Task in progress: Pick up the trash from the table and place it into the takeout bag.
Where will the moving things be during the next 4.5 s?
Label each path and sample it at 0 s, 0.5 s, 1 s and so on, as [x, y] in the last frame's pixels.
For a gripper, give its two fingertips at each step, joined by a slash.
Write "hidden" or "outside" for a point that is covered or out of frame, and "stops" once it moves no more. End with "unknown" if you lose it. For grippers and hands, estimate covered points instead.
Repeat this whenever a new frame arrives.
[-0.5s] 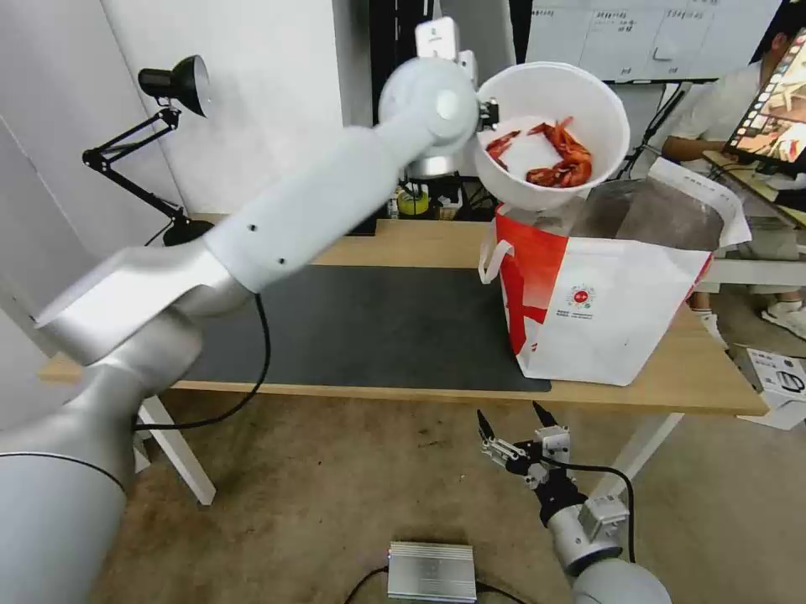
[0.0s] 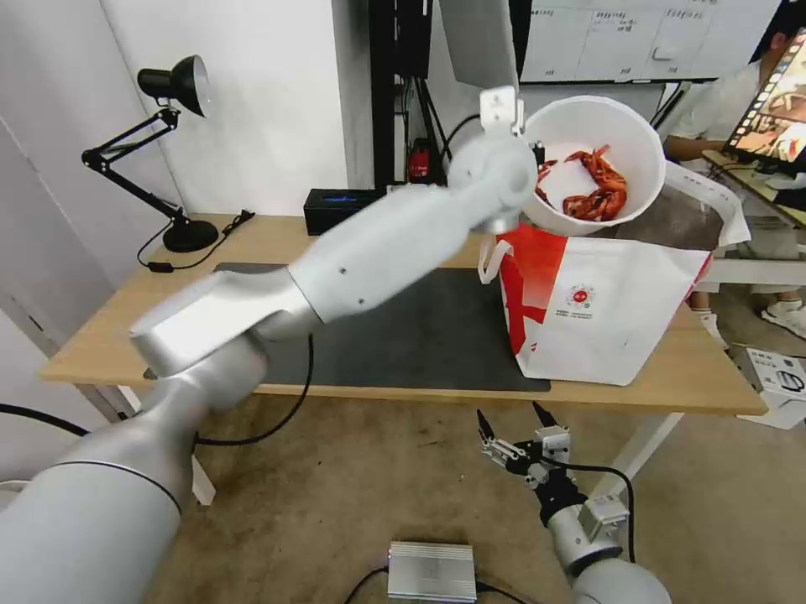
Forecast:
white bowl with red shells: [589, 166] [580, 204] [571, 243] hidden hidden hidden hidden hidden hidden hidden
robot's left gripper: [523, 152]/[523, 152] [534, 173]/[534, 173] [532, 212]/[534, 213] [518, 207]/[552, 214] [483, 163]/[546, 166] [356, 172]/[413, 179] [241, 244]/[298, 248] [210, 317]/[268, 316] [191, 375]/[249, 369] [190, 390]/[248, 383]

